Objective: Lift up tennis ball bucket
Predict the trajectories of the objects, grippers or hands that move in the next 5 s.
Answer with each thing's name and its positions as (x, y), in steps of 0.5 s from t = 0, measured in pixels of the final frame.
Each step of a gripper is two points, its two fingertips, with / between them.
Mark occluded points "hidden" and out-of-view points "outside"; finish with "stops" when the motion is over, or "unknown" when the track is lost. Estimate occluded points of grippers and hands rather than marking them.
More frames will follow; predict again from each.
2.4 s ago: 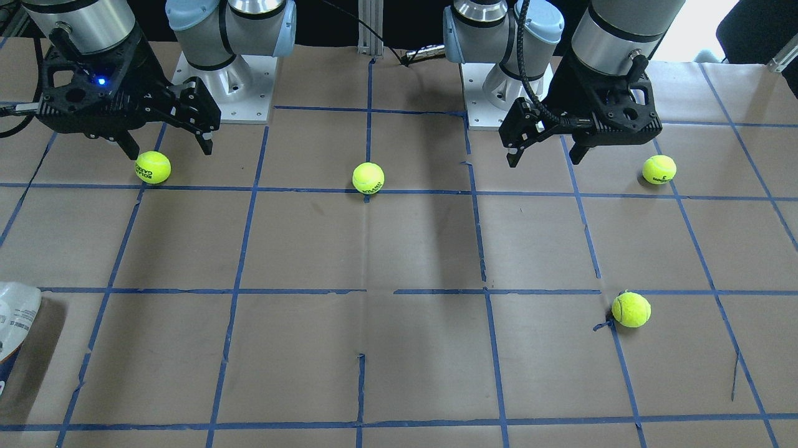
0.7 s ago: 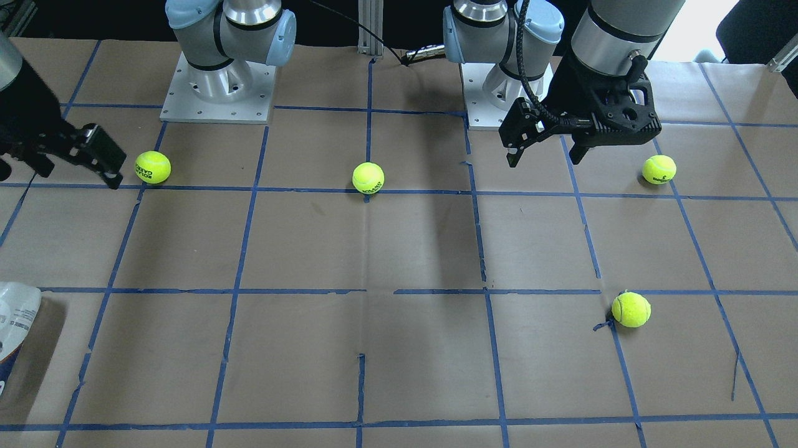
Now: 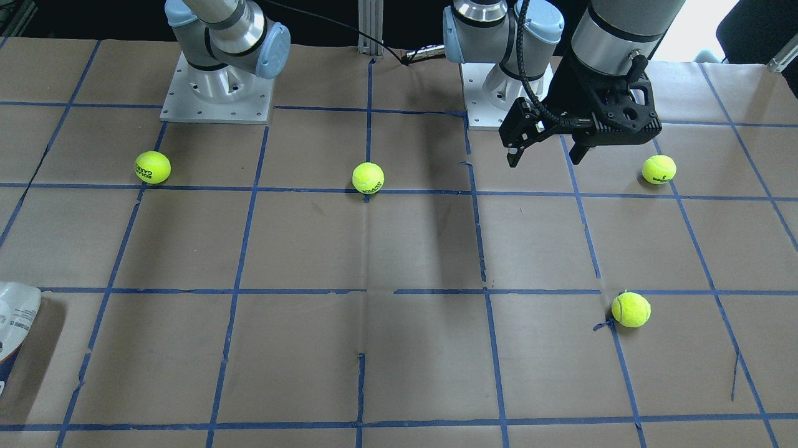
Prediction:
clear Wilson tennis ball can: (4, 341) (4, 341) (4, 341) (4, 341) (6, 342) (7, 343) (18, 346) (90, 363) (163, 376) (246, 347) (330, 318)
robot's right gripper: outside outside outside outside outside (17, 349)/outside (30, 347)/outside (37, 358)/(10, 361) (175, 363)/(151, 378) (324, 325)/(313, 347) (367, 287)/(370, 314)

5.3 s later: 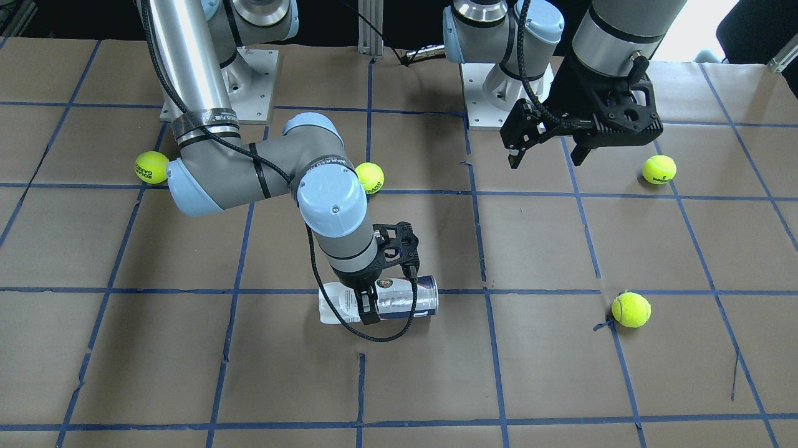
clear Wilson tennis ball can: (378, 301) (378, 301) (378, 301) (378, 301) (378, 301) (378, 301) (375, 299) (371, 297) (375, 292) (392, 291) (448, 310)
robot's left gripper: (572, 162)/(515, 164) (570, 164)/(513, 165) (566, 181)/(514, 178) (505, 228)/(468, 227) (463, 273)/(433, 270) (436, 282)/(413, 276) (422, 281)/(404, 274) (419, 287)/(405, 281) (410, 280)/(408, 279) (418, 272)/(416, 271) (466, 298)/(463, 298)
robot's right gripper: (369, 279)/(374, 311) (358, 271)/(359, 316) (238, 234)/(208, 286) (142, 147)/(82, 195) (141, 134)/(73, 176) (188, 150)/(116, 176) (205, 149)/(133, 162) (212, 137)/(143, 145) (201, 133)/(134, 133) (194, 134)/(128, 133) (191, 135)/(125, 134)

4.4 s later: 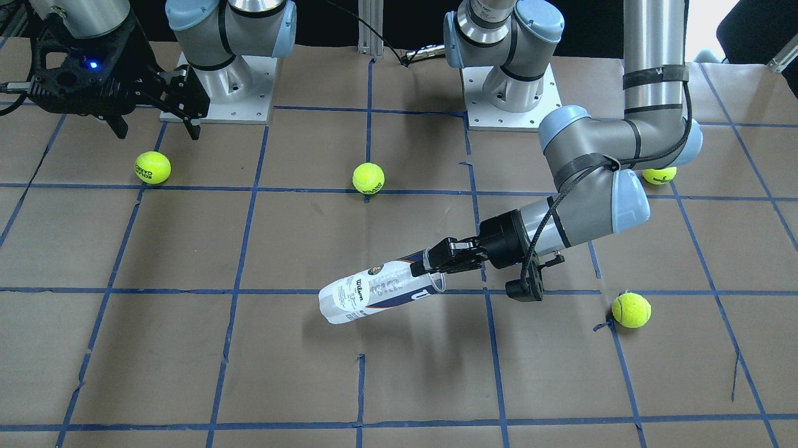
clear Wilson tennis ball can: (382, 287) (437, 307) (493, 326) (474, 334) (450, 340) (444, 344) stops
robot's left gripper: (413, 272)/(412, 271) (455, 293)/(452, 293) (493, 302)/(489, 301) (473, 305)/(469, 304) (441, 309)/(438, 307) (435, 318)/(432, 316) (428, 324)/(415, 316) (455, 312)/(403, 284) (500, 252)/(441, 236) (556, 202)/(495, 197) (575, 184)/(515, 181)
robot's right gripper: (195, 134)/(128, 133) (192, 135)/(125, 134) (190, 135)/(123, 134) (190, 138)/(123, 136) (190, 138)/(121, 137) (189, 138)/(121, 136) (189, 138)/(121, 137) (204, 137)/(138, 142) stops

